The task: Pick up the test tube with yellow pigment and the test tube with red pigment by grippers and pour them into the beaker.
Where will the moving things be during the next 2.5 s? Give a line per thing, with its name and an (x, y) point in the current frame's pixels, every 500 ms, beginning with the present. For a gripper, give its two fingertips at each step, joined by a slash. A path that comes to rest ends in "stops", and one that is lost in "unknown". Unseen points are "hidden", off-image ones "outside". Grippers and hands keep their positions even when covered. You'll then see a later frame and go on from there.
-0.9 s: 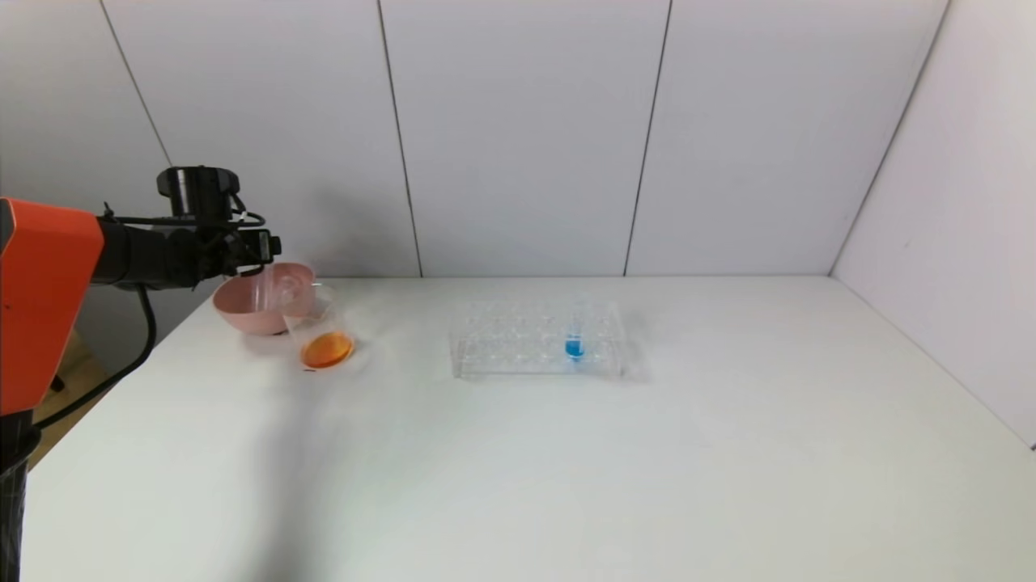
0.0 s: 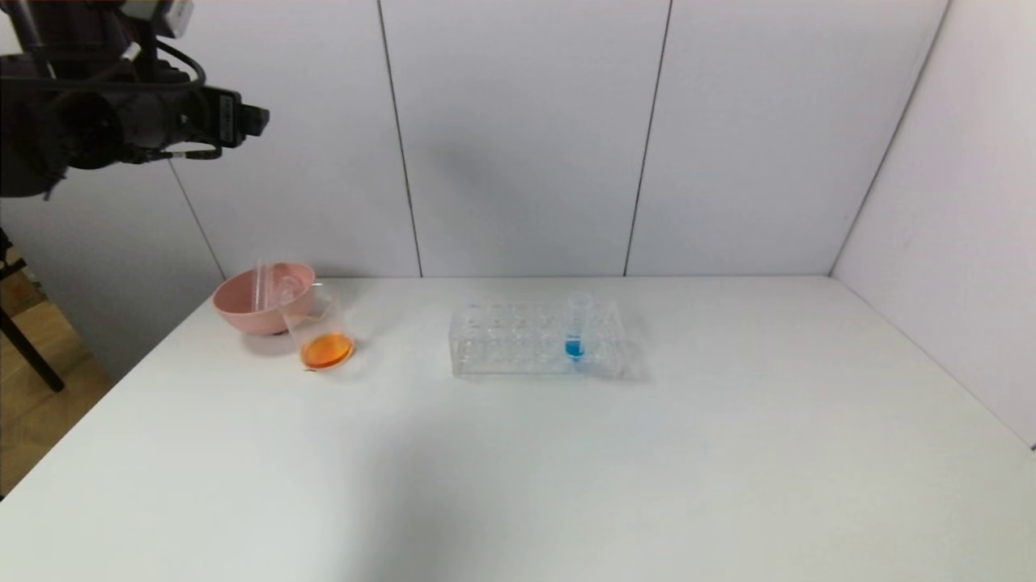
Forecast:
robot's left gripper: (164, 95)/(261, 114) outside/(74, 88) outside outside outside outside

